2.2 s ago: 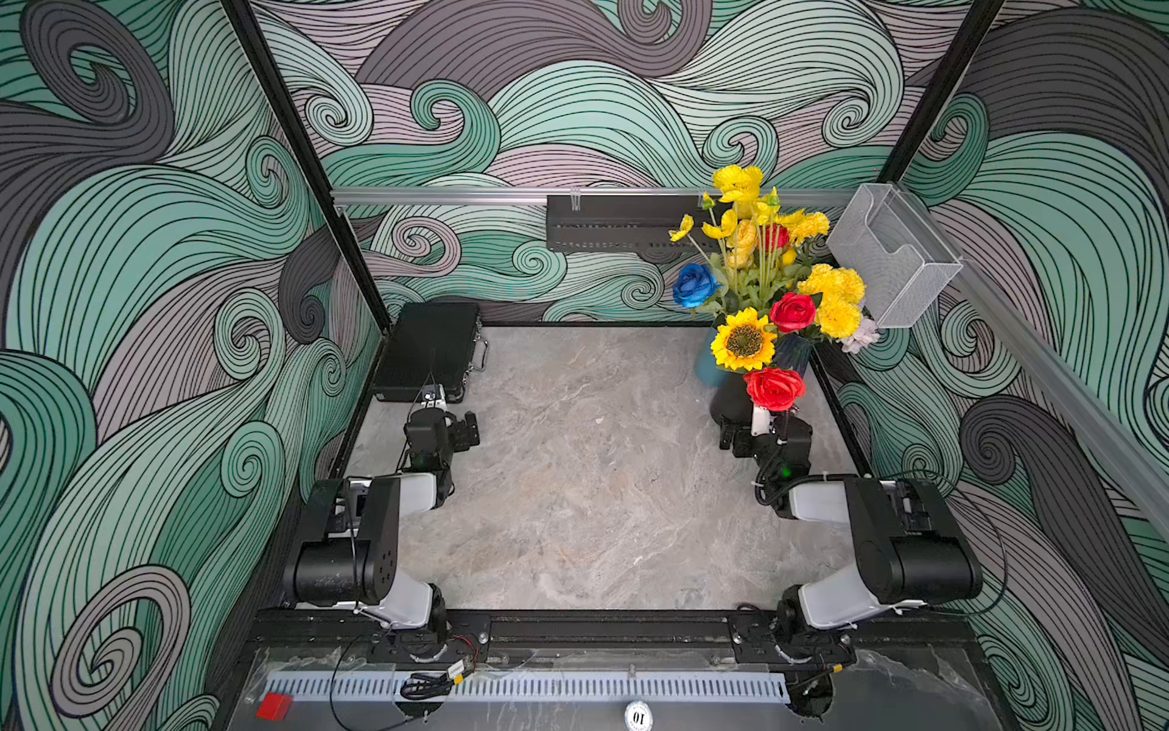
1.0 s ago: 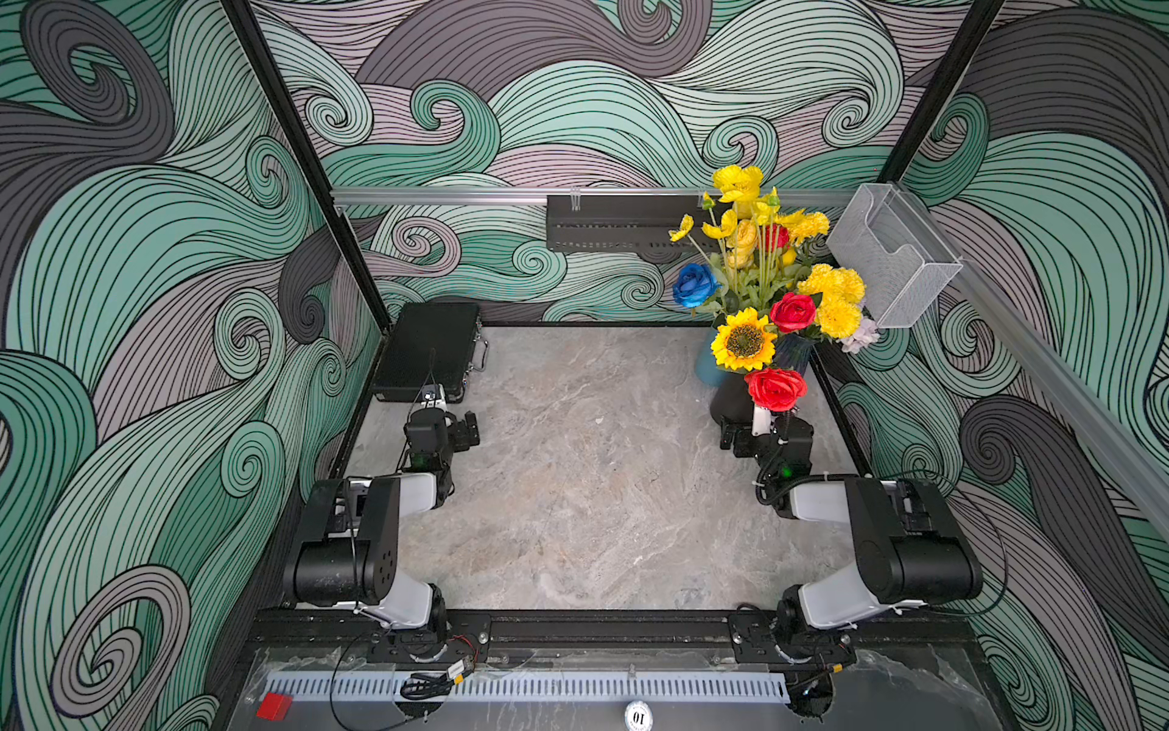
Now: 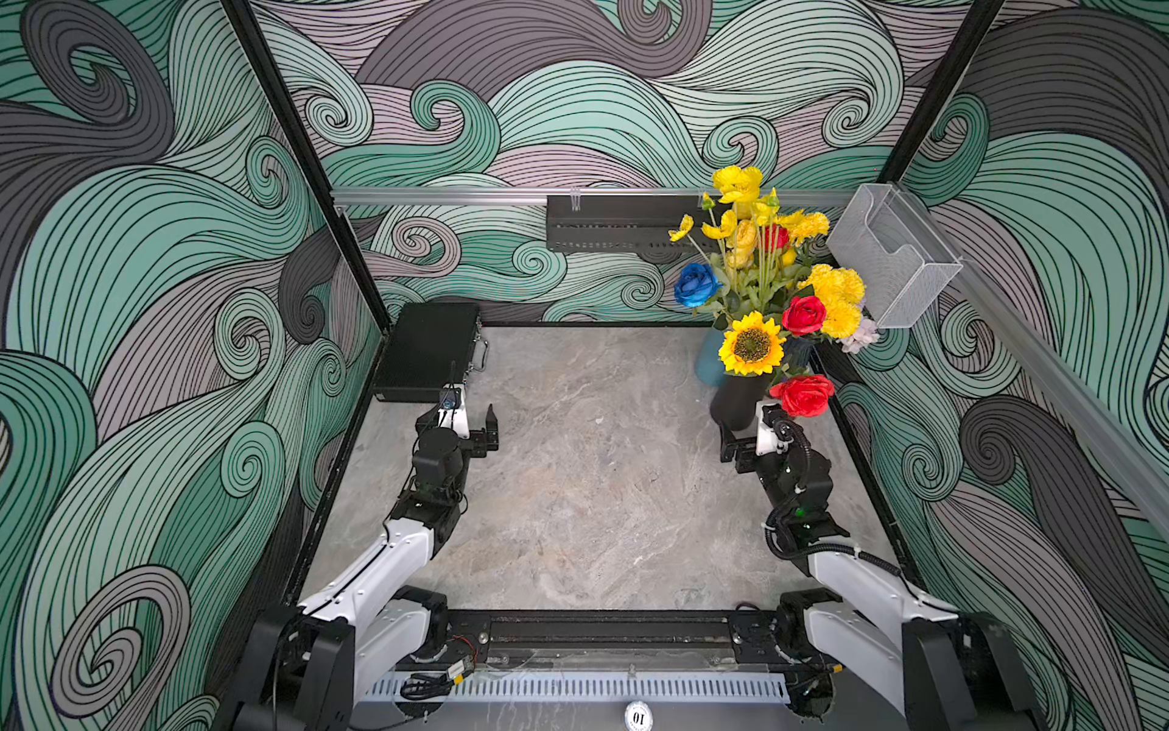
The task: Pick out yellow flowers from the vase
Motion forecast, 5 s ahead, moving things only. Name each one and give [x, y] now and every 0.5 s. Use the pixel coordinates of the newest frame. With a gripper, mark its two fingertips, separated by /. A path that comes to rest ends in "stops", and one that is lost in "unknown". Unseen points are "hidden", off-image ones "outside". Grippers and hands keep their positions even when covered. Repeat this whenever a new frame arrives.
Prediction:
black vase: [738, 398] [740, 398] [740, 398] [740, 398] [735, 398] [734, 398] [727, 407] [700, 418] [667, 425] [623, 418] [583, 404]
sunflower: [753, 347] [761, 351] [762, 351] [762, 351] [746, 344] [743, 345] [740, 368] [715, 386] [683, 406] [634, 400] [583, 380]
yellow poppy bunch: [734, 234] [734, 234] [734, 234] [734, 234] [731, 234] [725, 234] [705, 251] [666, 276] [610, 300] [551, 298] [495, 285]
robot's right gripper: [721, 422]/[768, 414] [732, 409]/[777, 415] [726, 389]/[772, 394] [731, 378]/[777, 381] [729, 367]/[772, 369] [730, 368]/[767, 368] [722, 379]/[759, 378] [692, 393]/[728, 388] [654, 405]/[688, 394] [602, 403]/[634, 388] [566, 386]/[597, 371]

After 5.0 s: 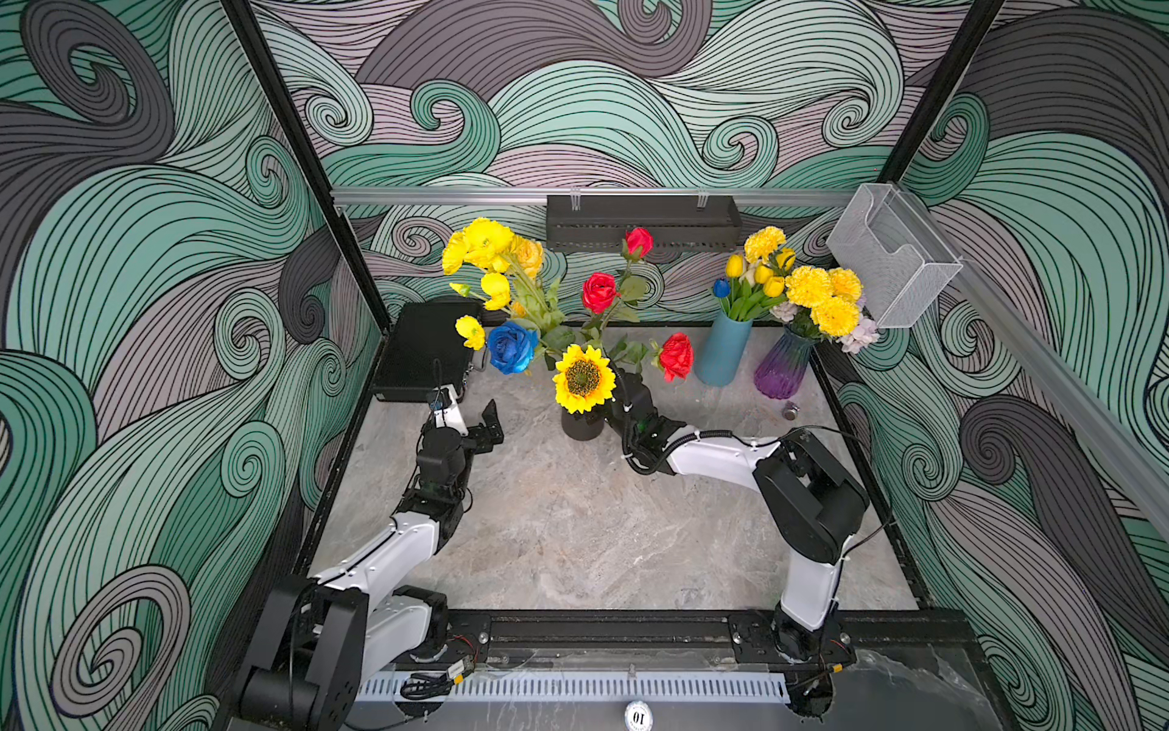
robot's left gripper: [449, 410]/[492, 403] [449, 410]/[491, 403] [449, 411]/[491, 403] [463, 409]/[498, 405] [513, 402]/[541, 412] [550, 396]/[569, 410] [567, 377]/[582, 388] [571, 372]/[581, 379] [574, 363]/[582, 369] stops
robot's right gripper: [566, 386]/[597, 371] [560, 386]/[598, 367] [563, 392]/[602, 371] [575, 425]/[612, 400] [583, 445]/[616, 419] [588, 451]/[620, 424] stops

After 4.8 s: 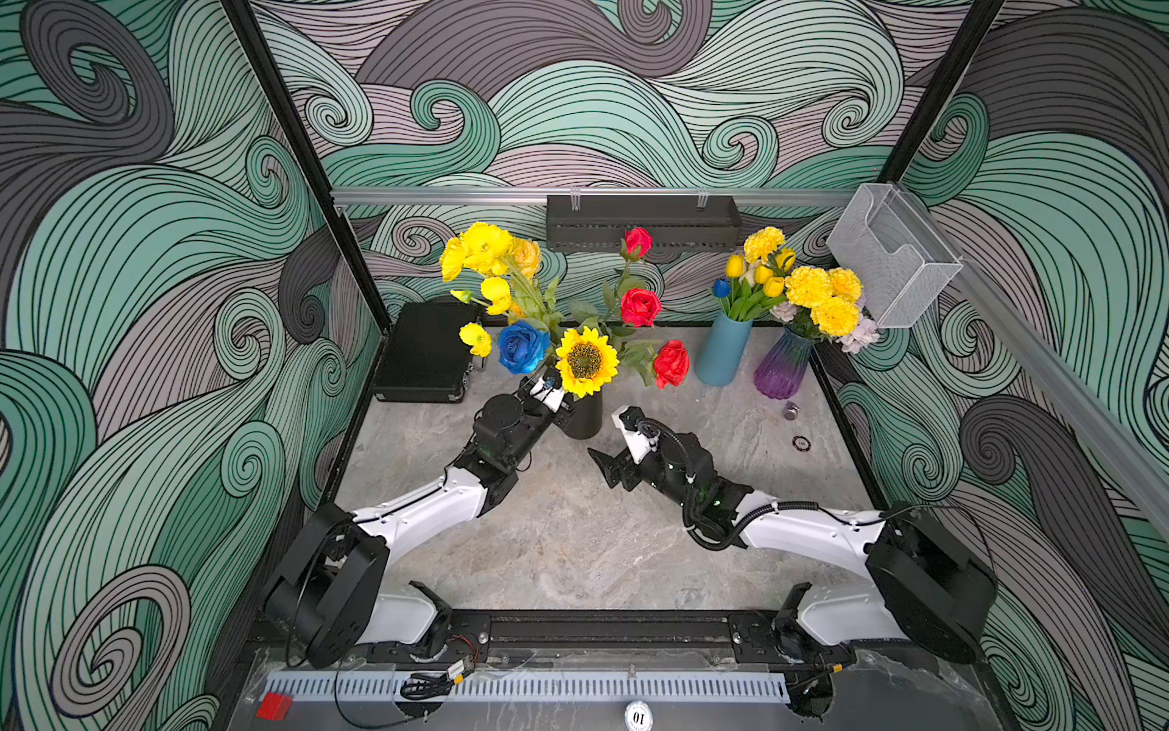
sunflower: [586, 364] [575, 351] [560, 328] [547, 318] [556, 316] [563, 310] [567, 309] [571, 314] [607, 357] [640, 347] [608, 348]
robot's left gripper: [576, 366]/[578, 367] [577, 358]/[578, 359] [571, 342]/[573, 343] [570, 340]/[572, 341] [570, 339]/[572, 340] [575, 348]/[577, 350] [584, 352]/[586, 353] [585, 349]/[587, 350] [567, 344]/[582, 354] [539, 348]/[570, 367] [432, 385]/[471, 387]
robot's right gripper: [589, 450]/[620, 424] [593, 449]/[624, 423] [595, 428]/[624, 400] [581, 391]/[604, 365] [568, 383]/[585, 362] [585, 376]/[598, 362] [586, 375]/[596, 364] [582, 370]/[588, 363] [589, 364]/[591, 362] [599, 366]/[601, 364] [582, 417]/[583, 415]

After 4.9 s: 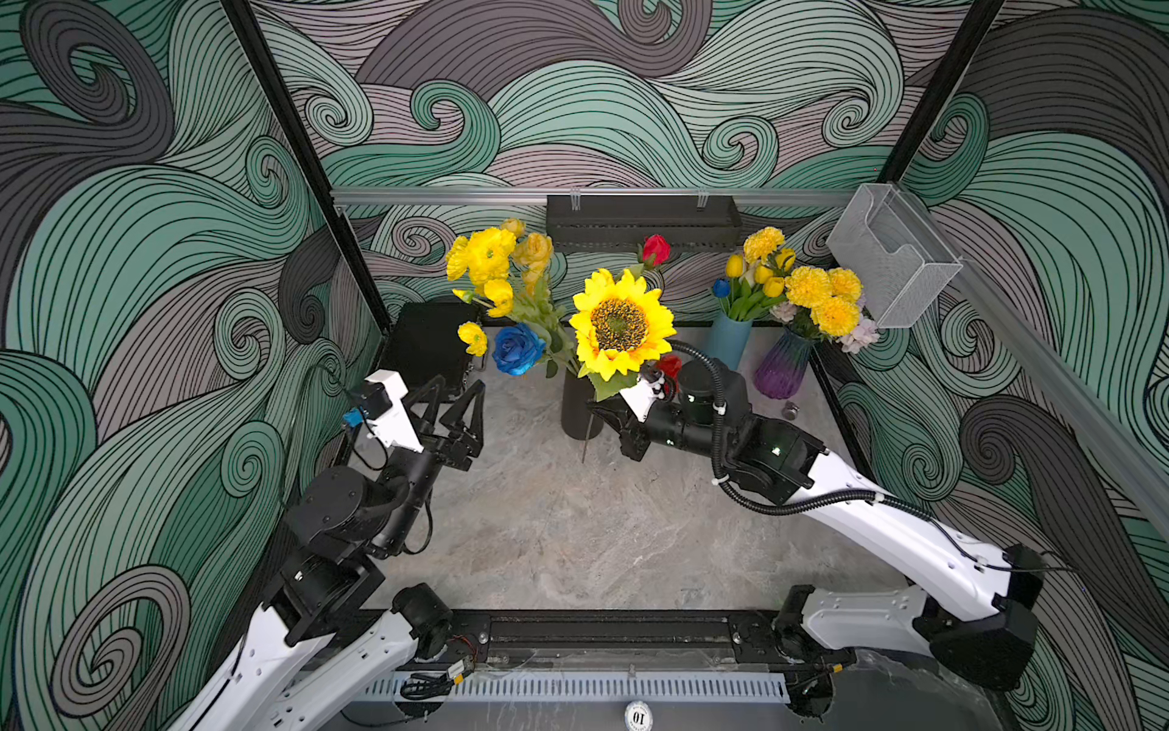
sunflower: [617, 344] [546, 379] [474, 415] [418, 444] [423, 445] [421, 461] stops
robot's left gripper: [450, 376]/[487, 381] [330, 430]/[379, 416] [266, 469]/[317, 446] [278, 471]/[330, 448] [281, 471]/[334, 448] [312, 453]/[367, 436] [377, 423]/[427, 415] [441, 409]/[483, 403] [431, 426]/[474, 418] stops
robot's right gripper: [588, 405]/[589, 404] [521, 488]/[522, 486] [490, 501]/[491, 500] [486, 502]/[487, 501] [483, 495]/[486, 492] [482, 490]/[489, 483] [518, 496]/[526, 483] [562, 464]/[580, 439] [537, 432]/[558, 407] [531, 388]/[563, 359] [542, 375]/[573, 351]

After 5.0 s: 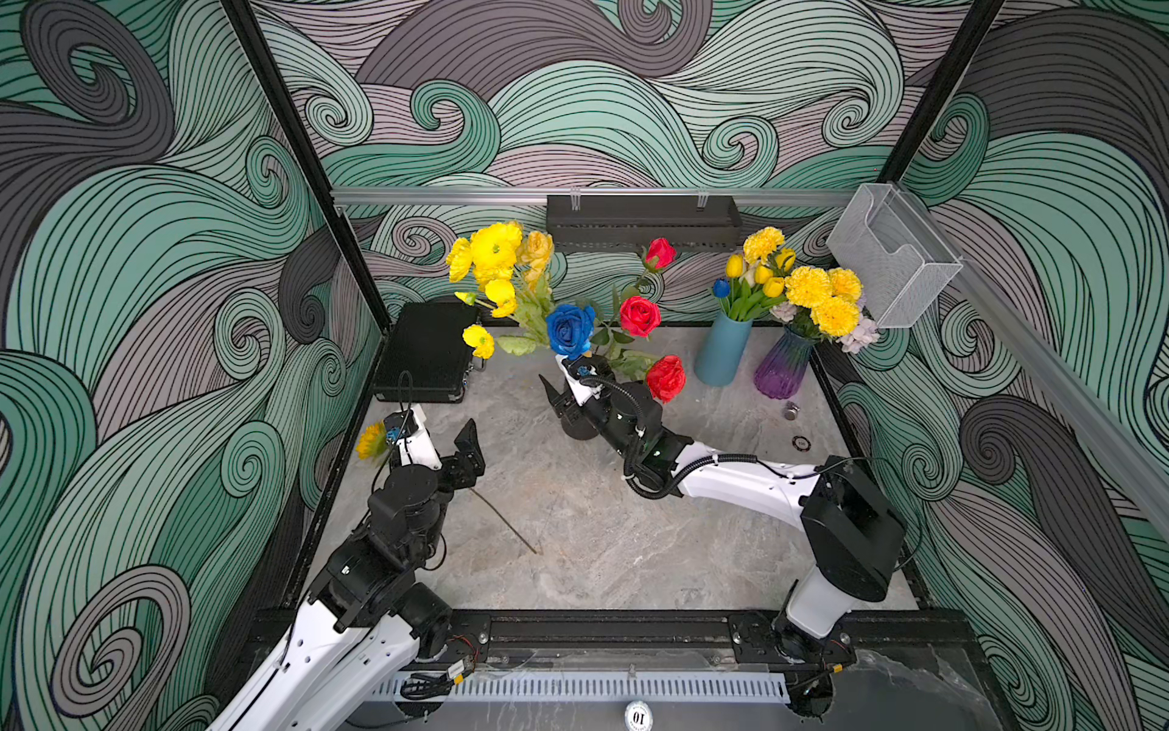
yellow poppy bunch: [499, 292] [495, 292] [493, 283] [500, 279] [510, 288] [507, 293] [506, 287] [499, 294] [485, 307] [470, 319] [474, 318]
robot's left gripper: [430, 431]/[473, 422] [435, 430]/[478, 422] [436, 430]/[478, 422] [440, 430]/[483, 422] [440, 430]/[483, 422] [442, 430]/[484, 423] [445, 429]/[487, 422] [451, 429]/[493, 424] [468, 413]/[509, 412] [467, 409]/[508, 409] [471, 399]/[513, 400]
robot's right gripper: [542, 375]/[573, 351] [543, 363]/[556, 351] [548, 356]/[554, 350] [549, 352]/[556, 345] [555, 351]/[557, 348] [555, 351]/[557, 349] [551, 345]/[553, 343] [546, 351]/[548, 349] [546, 361]/[548, 359] [540, 370]/[542, 368] [546, 362]/[548, 360]

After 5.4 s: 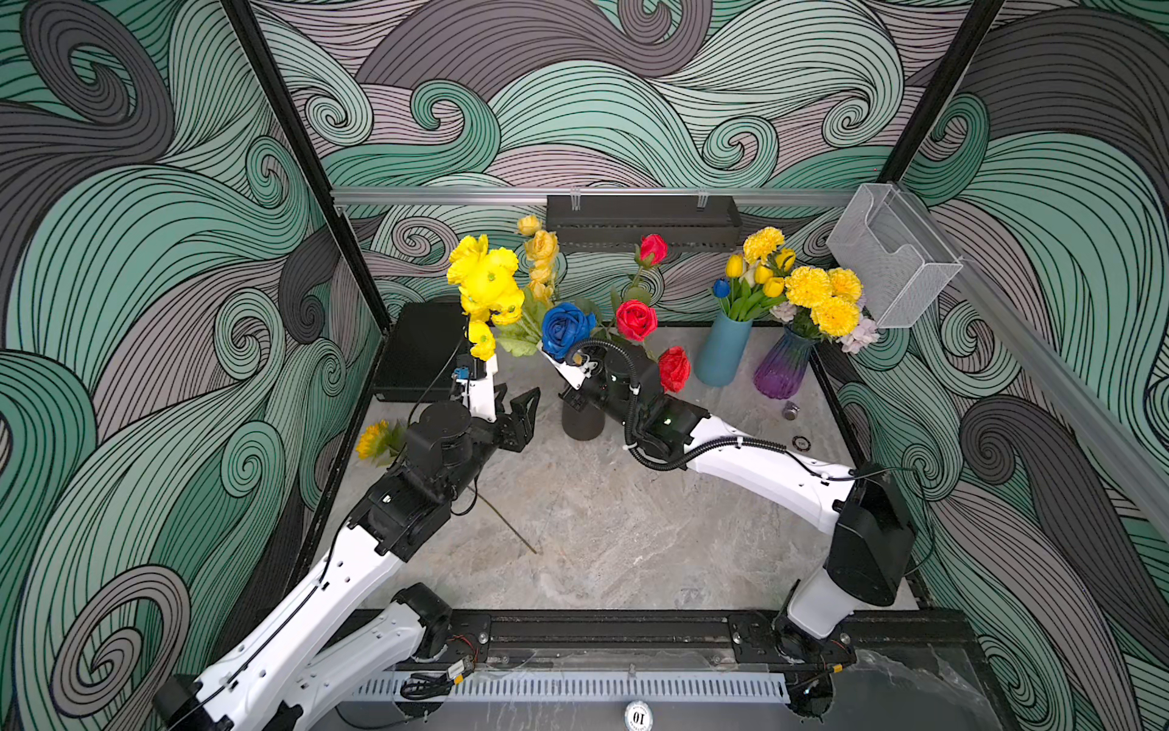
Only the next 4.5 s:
yellow poppy bunch: [497, 300] [502, 292] [504, 294] [510, 288] stops
robot's left gripper: [506, 386]/[537, 390] [532, 368]/[552, 373] [530, 365]/[548, 370] [547, 362]/[556, 365] [553, 358]/[563, 363] [552, 353]/[564, 358] [556, 353]/[568, 359] [557, 350]/[570, 357] stops

